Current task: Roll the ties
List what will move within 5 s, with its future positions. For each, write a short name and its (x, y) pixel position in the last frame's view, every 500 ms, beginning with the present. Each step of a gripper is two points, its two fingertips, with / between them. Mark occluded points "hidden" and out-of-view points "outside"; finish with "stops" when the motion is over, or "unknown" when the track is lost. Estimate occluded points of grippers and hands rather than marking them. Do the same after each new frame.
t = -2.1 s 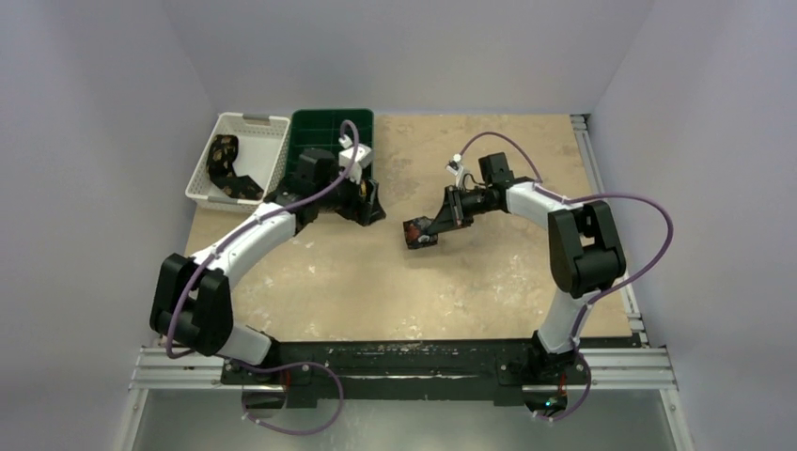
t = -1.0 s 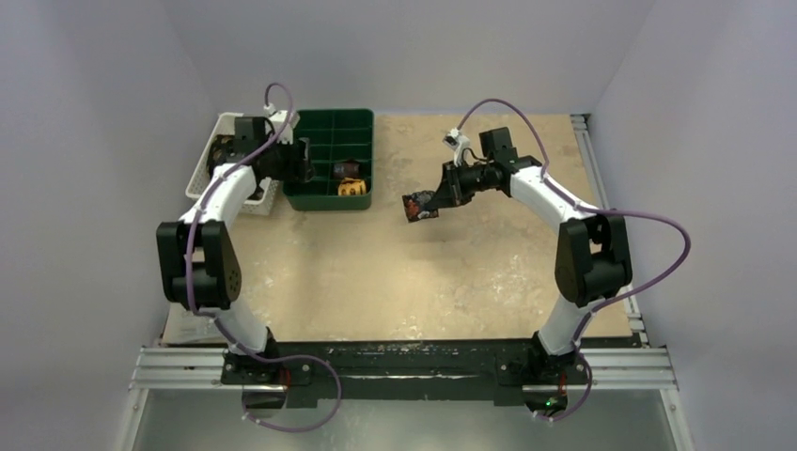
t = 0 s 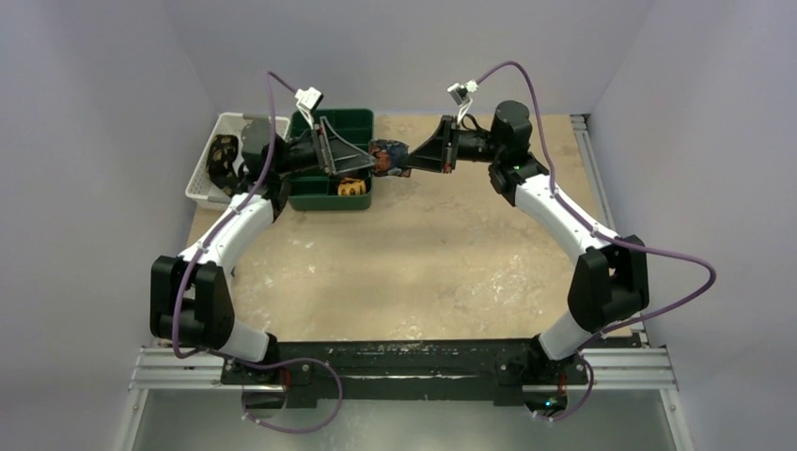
rolled dark floral tie: (390, 158) (387, 160) (385, 162) (386, 162) (386, 163) (386, 163) (386, 164) (385, 165) (382, 164) (363, 158) (322, 168)
robot's left gripper: (374, 161)/(376, 159) (383, 162)/(384, 161) (387, 161)/(388, 160) (388, 160)/(389, 160) (388, 162)/(389, 161) (389, 163)/(391, 162) (389, 162)/(392, 162) (388, 165)/(391, 165) (386, 162)/(389, 161) (363, 159)/(370, 160) (317, 166)/(322, 179)

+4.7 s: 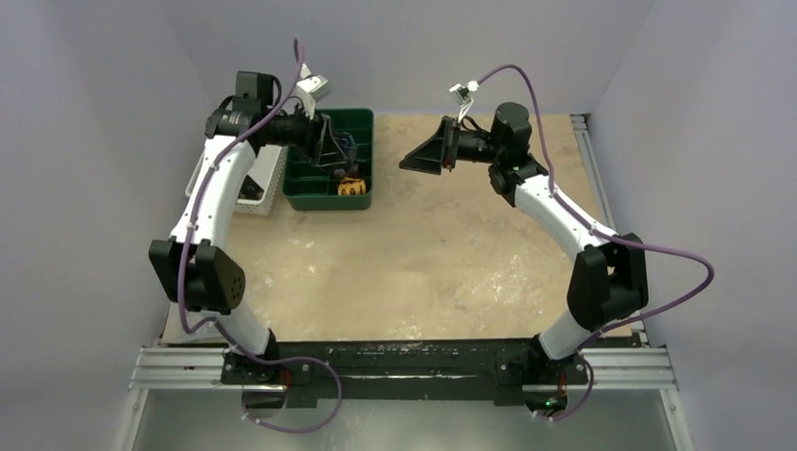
rolled dark floral tie: (345, 153) (305, 178) (305, 181) stops
robot's left gripper: (338, 150)/(347, 158) (311, 170)/(312, 185) (307, 176)/(304, 191) (311, 181)/(307, 194) (310, 183)/(306, 197) stops

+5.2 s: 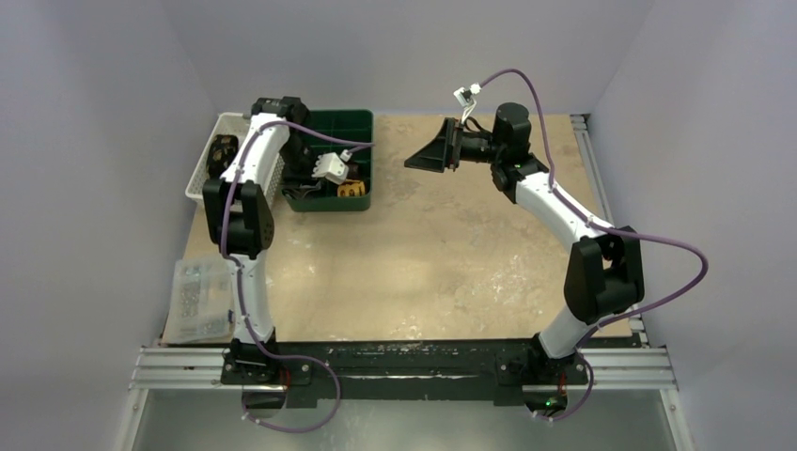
rolled dark floral tie: (303, 184) (303, 184) (305, 183) (305, 182) (305, 177) (307, 167) (310, 162) (309, 160) (305, 170) (306, 181) (307, 184)
robot's left gripper: (309, 186)/(304, 199) (309, 185)/(304, 198) (312, 179)/(306, 192) (311, 180)/(306, 193) (308, 170)/(304, 184) (309, 156)/(309, 171) (311, 164)/(325, 161) (300, 164)/(309, 150) (299, 177)/(305, 162) (300, 190)/(306, 175) (299, 193)/(306, 179)

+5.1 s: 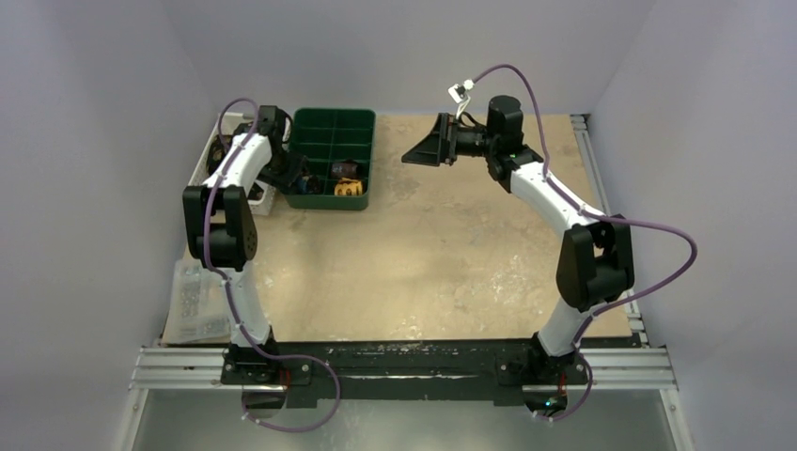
robot's left gripper: (299, 193)/(306, 180) (299, 193)/(307, 179) (301, 194)/(308, 180) (301, 195)/(308, 181) (301, 195)/(308, 181) (300, 195)/(308, 181) (298, 195)/(307, 179) (297, 196)/(308, 179) (298, 197)/(307, 183) (295, 198)/(309, 178) (287, 204)/(306, 177)
robot's right gripper: (403, 158)/(410, 157) (399, 153)/(408, 153) (346, 174)/(348, 174) (309, 180)/(310, 180) (305, 180)/(306, 179) (298, 176)/(298, 176) (297, 176)/(297, 176) (298, 180)/(298, 180) (299, 184)/(299, 184) (304, 187)/(304, 187) (305, 188)/(305, 188)

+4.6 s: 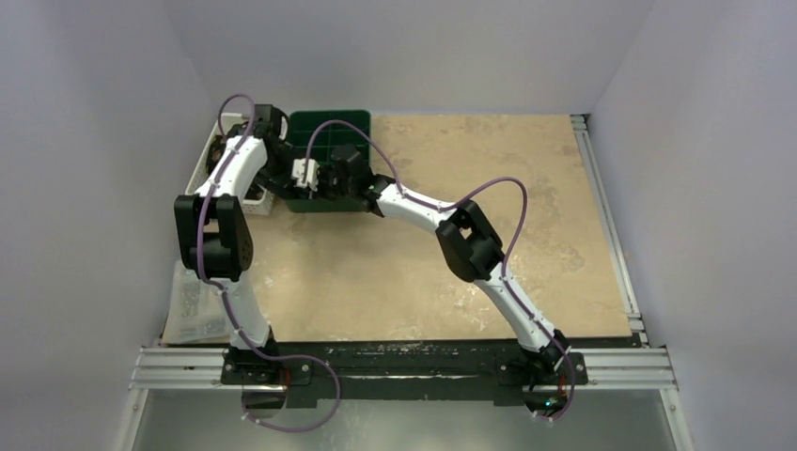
robot's left gripper: (294, 198)/(308, 177) (281, 201)/(301, 174) (254, 158)/(284, 140) (270, 135)/(280, 161) (305, 169)/(298, 188) (311, 190)/(302, 206) (314, 191)/(307, 203) (311, 178)/(305, 190) (310, 185)/(305, 193) (312, 185)/(312, 191) (310, 178)/(314, 186)
robot's right gripper: (304, 187)/(304, 187) (306, 188)/(306, 188) (304, 192)/(307, 178) (316, 160)/(323, 138) (361, 165)/(370, 145) (369, 164)/(378, 145) (372, 170)/(382, 151) (374, 173)/(385, 153) stops

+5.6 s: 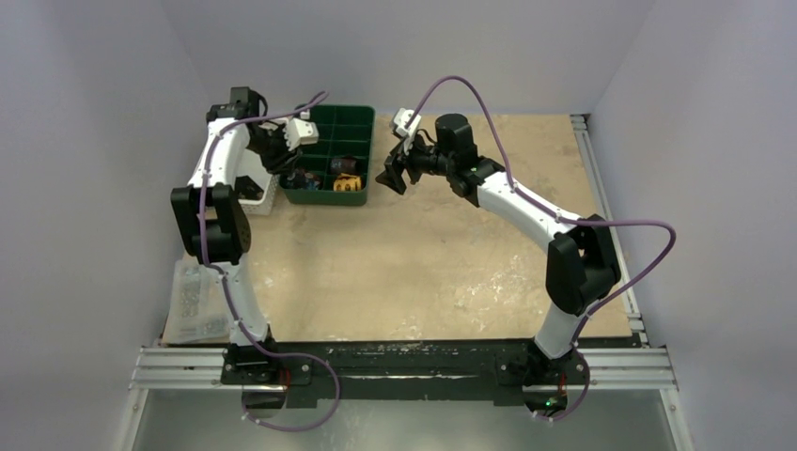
robot's left gripper: (291, 165)/(293, 173) (289, 179)/(289, 183) (299, 193)/(299, 193) (301, 194)/(302, 201) (293, 171)/(296, 189) (317, 180)/(308, 199) (319, 188)/(310, 201) (318, 191)/(313, 202) (318, 190)/(313, 202) (318, 192)/(317, 201) (317, 192)/(320, 197)
robot's right gripper: (377, 177)/(389, 155) (377, 177)/(389, 155) (377, 177)/(389, 155) (377, 178)/(390, 155) (382, 178)/(396, 154) (387, 182)/(402, 159) (391, 182)/(406, 159) (371, 174)/(386, 163) (366, 175)/(375, 173) stops

